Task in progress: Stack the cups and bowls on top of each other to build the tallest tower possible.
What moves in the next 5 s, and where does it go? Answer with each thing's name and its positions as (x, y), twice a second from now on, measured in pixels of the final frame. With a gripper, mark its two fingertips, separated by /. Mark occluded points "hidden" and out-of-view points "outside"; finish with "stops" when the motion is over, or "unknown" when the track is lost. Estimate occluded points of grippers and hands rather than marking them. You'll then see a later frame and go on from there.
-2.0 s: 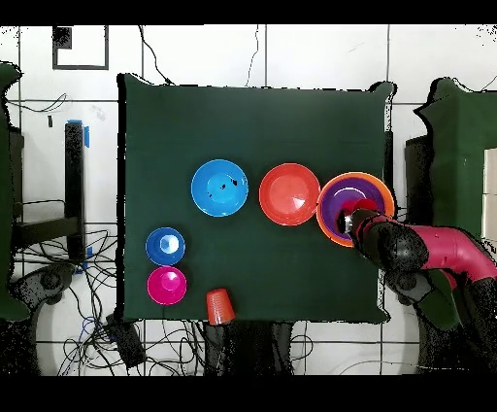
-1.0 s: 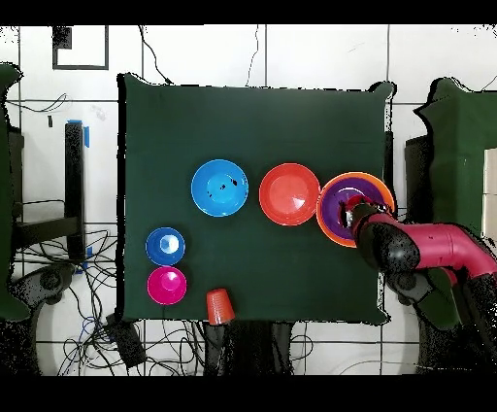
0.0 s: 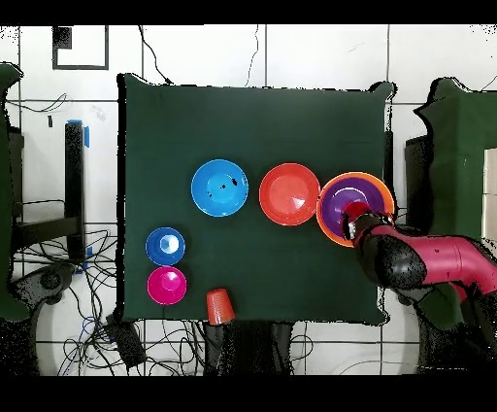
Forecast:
gripper: (350, 214)/(365, 211) (346, 220)/(361, 217) (339, 233)/(354, 231) (326, 251)/(341, 249) (315, 262)/(330, 261) (290, 257)/(304, 254) (259, 251)/(273, 248) (246, 261)/(262, 262) (240, 270)/(256, 273) (233, 271)/(248, 274) (222, 266)/(237, 270)

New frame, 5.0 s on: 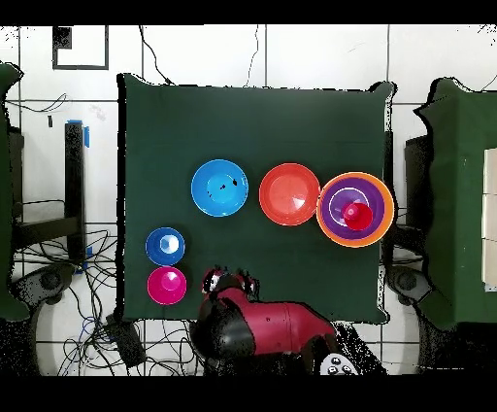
gripper: (222, 266)/(238, 270) (208, 263)/(223, 268) (198, 268)/(212, 273) (197, 269)/(210, 275) (192, 254)/(205, 262) (186, 233)/(197, 243) (192, 223)/(202, 234) (193, 217)/(203, 227) (181, 212)/(192, 222) (168, 202)/(179, 212) (161, 205)/(174, 215)

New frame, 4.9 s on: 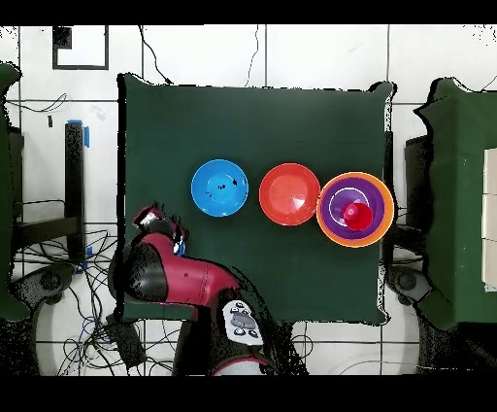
gripper: (162, 203)/(174, 213) (163, 213)/(175, 223) (168, 224)/(180, 233) (171, 230)/(182, 239) (172, 234)/(184, 242) (176, 242)/(188, 250) (180, 250)/(192, 258) (177, 255)/(189, 262) (172, 261)/(185, 268) (171, 260)/(183, 267) (171, 255)/(183, 263)

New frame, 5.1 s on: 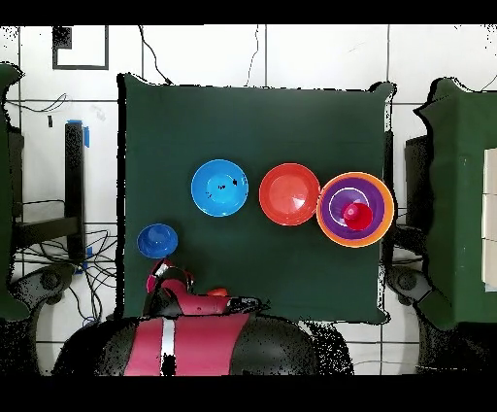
small dark blue bowl: (158, 241) (154, 237) (151, 233) (150, 231) (153, 231) (159, 222) (156, 217) (156, 217) (158, 218) (169, 225) (191, 236)
gripper: (171, 255)/(183, 262) (169, 246)/(181, 253) (167, 232)/(180, 240) (167, 231)/(180, 239) (169, 227)/(181, 234) (170, 226)/(177, 230) (170, 223)/(171, 223) (171, 221)/(172, 221) (174, 221)/(174, 221) (185, 229)/(185, 229) (205, 240)/(205, 240)

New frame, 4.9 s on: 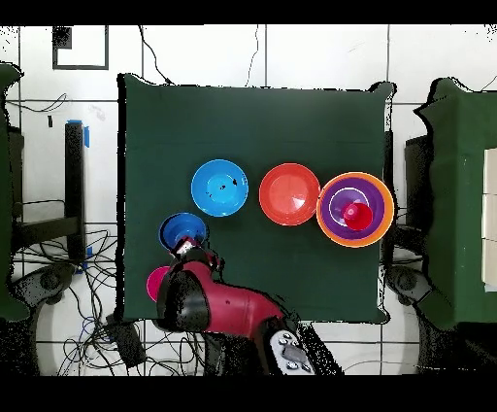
small dark blue bowl: (185, 233) (214, 246) (239, 255) (269, 273) (308, 300) (358, 317) (414, 306) (437, 290) (438, 267) (431, 243) (410, 230)
gripper: (208, 242)/(208, 242) (238, 257)/(238, 257) (258, 265)/(258, 265) (297, 285)/(297, 285) (335, 317)/(335, 317) (392, 320)/(392, 320) (452, 305)/(452, 305) (462, 281)/(462, 281) (460, 249)/(460, 249) (440, 235)/(440, 235) (422, 220)/(422, 220)

